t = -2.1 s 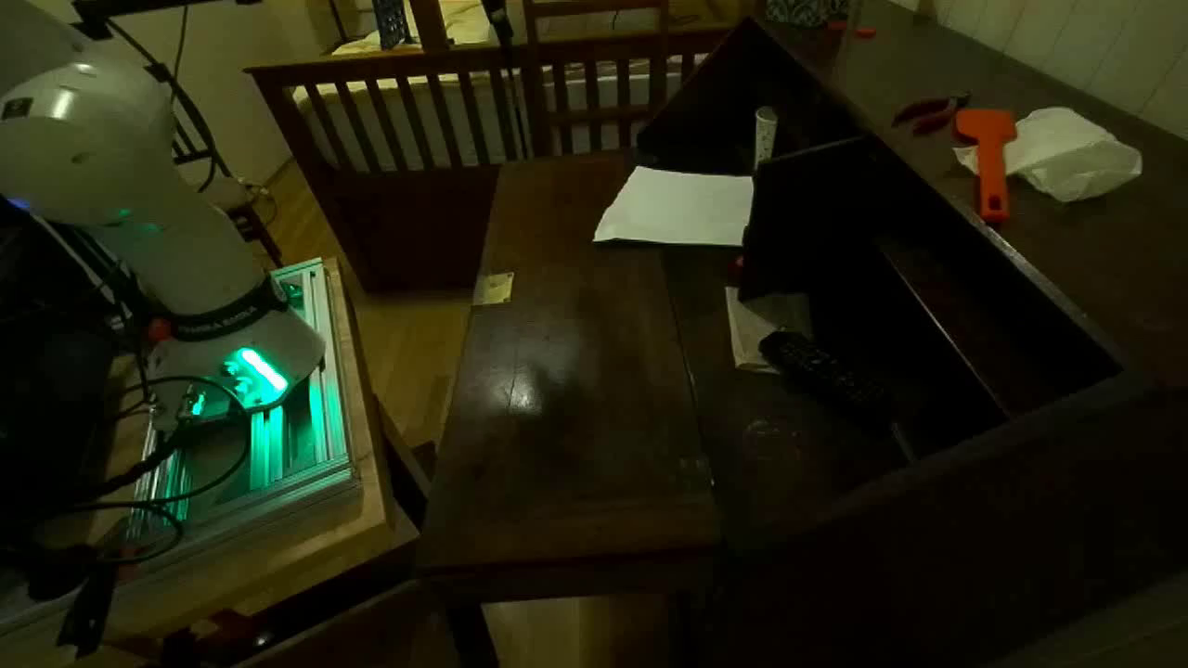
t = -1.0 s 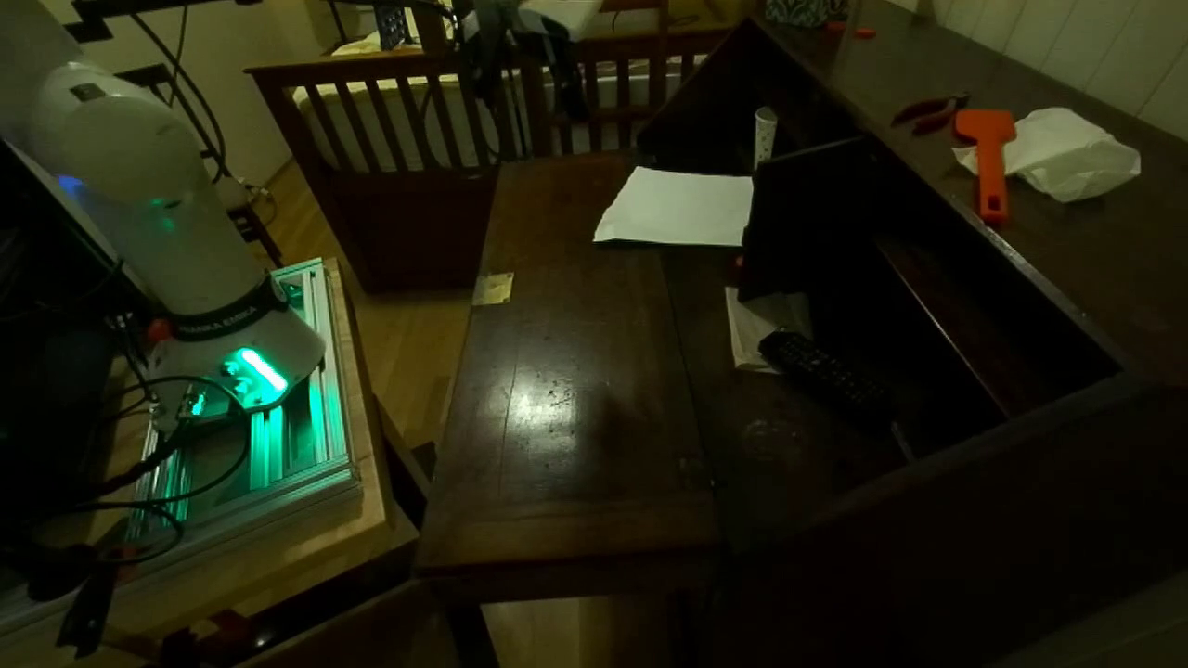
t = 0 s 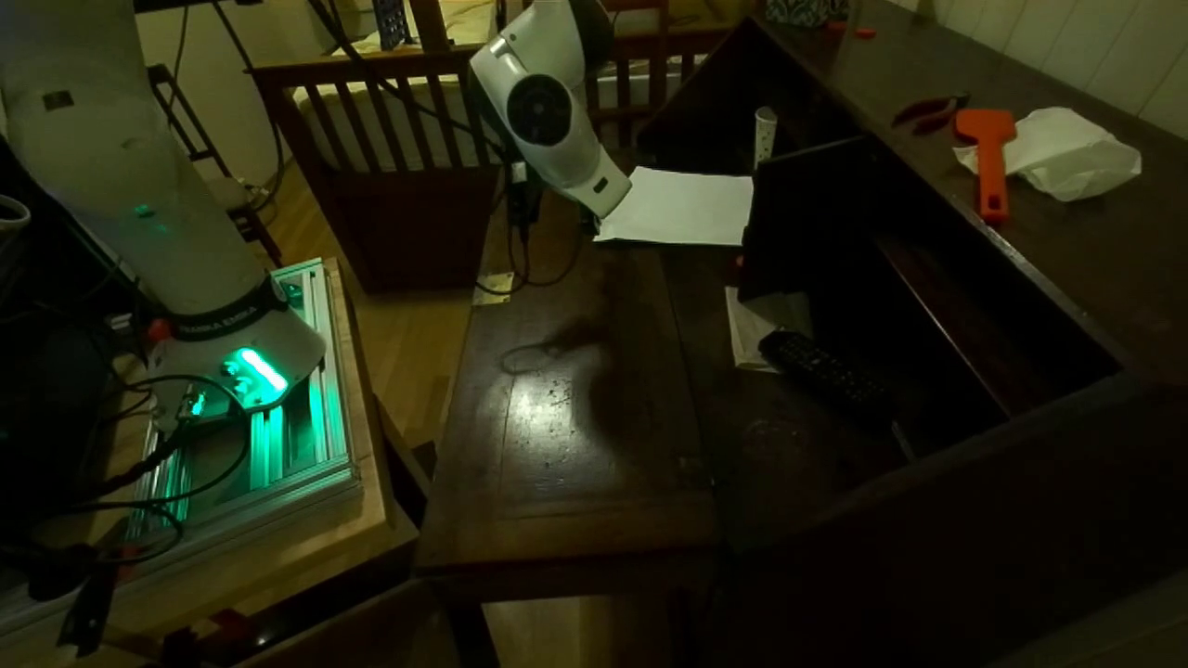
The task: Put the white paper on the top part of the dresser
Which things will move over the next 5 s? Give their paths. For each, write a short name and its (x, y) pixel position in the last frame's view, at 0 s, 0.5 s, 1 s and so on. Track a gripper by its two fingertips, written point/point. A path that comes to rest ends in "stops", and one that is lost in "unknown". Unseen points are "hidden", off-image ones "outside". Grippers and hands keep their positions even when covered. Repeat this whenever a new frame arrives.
white paper sheet: (683, 208) (683, 208) (683, 208) (683, 207) (683, 199) (683, 190) (668, 166) (643, 118) hidden hidden hidden
gripper: (594, 223)/(592, 175) (624, 240)/(623, 194) (633, 244)/(631, 199) (632, 247)/(631, 202) (625, 232)/(624, 202) (624, 213)/(624, 207) (623, 180)/(623, 179) (580, 89)/(580, 89) outside outside outside

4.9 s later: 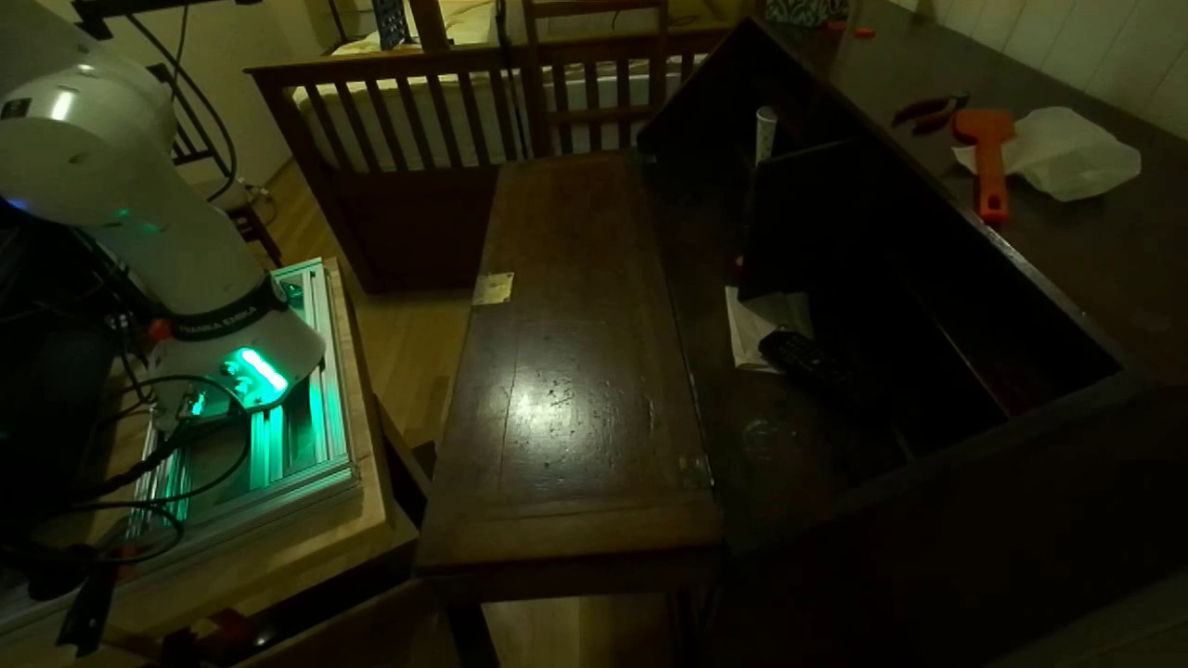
white paper sheet: hidden hidden hidden (934, 13) (940, 45) (955, 50) (959, 51) (947, 54) (965, 61) (952, 58) (926, 65)
gripper: outside outside outside outside (824, 16)/(824, 15) (836, 16)/(836, 16) (836, 30)/(836, 30) (825, 19)/(826, 18) outside (825, 14)/outside (801, 42)/outside

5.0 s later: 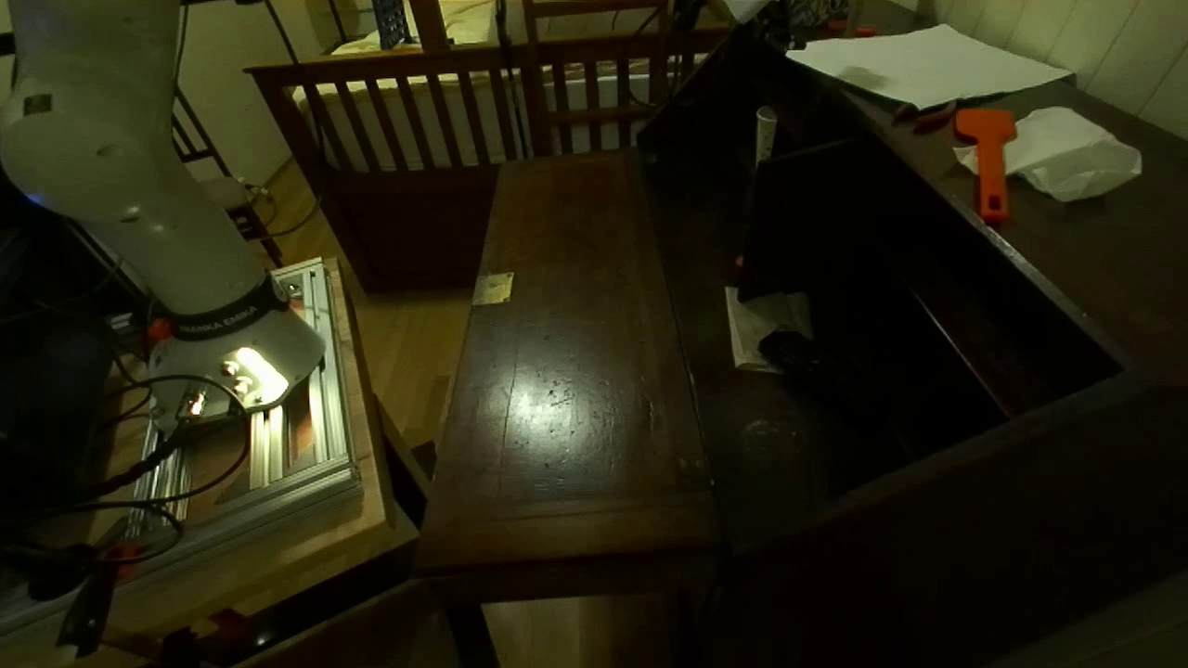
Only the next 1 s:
gripper: (801, 42)/outside (771, 43)/outside (752, 20)/outside

